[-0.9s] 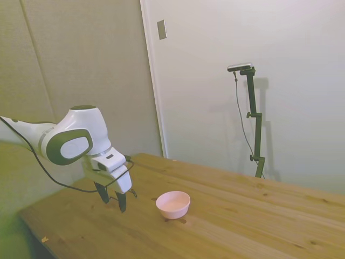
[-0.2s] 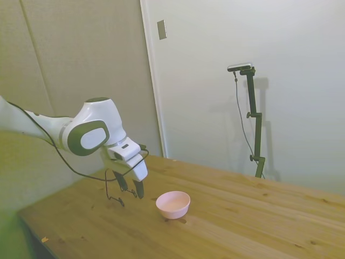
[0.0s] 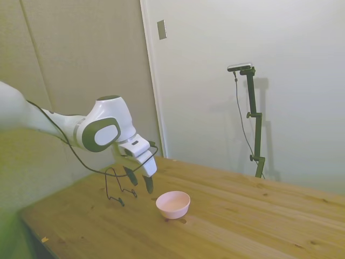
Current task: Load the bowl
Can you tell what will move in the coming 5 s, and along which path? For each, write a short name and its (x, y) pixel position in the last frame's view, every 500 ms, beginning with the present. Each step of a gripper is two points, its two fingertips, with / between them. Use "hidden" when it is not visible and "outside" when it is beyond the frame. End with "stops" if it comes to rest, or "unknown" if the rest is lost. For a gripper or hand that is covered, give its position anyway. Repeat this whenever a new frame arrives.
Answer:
pink bowl: (173, 205) (173, 205) (173, 205) (173, 205) (173, 205) (174, 205) (157, 196) (136, 183) (125, 179) (120, 178) (119, 178)
gripper: (151, 191)/(137, 184) (170, 195)/(157, 187) (171, 205)/(159, 197) (171, 206)/(160, 199) (168, 206)/(164, 203) (168, 203)/(167, 203) (156, 193)/(156, 193) (128, 177)/(128, 177) (115, 171)/(115, 171) (110, 166)/(110, 166) (112, 167)/(112, 167)

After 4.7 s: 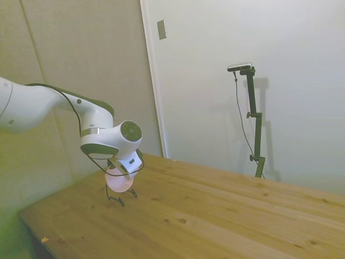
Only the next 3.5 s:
pink bowl: (119, 178) (119, 178) (118, 178) (118, 180) (118, 182) (118, 183) stops
gripper: (111, 168)/(111, 168) (111, 166)/(111, 166) (111, 167)/(111, 167) (111, 169)/(111, 169) (111, 172)/(111, 172) (111, 174)/(111, 174) (111, 174)/(111, 173) (120, 175)/(113, 166)

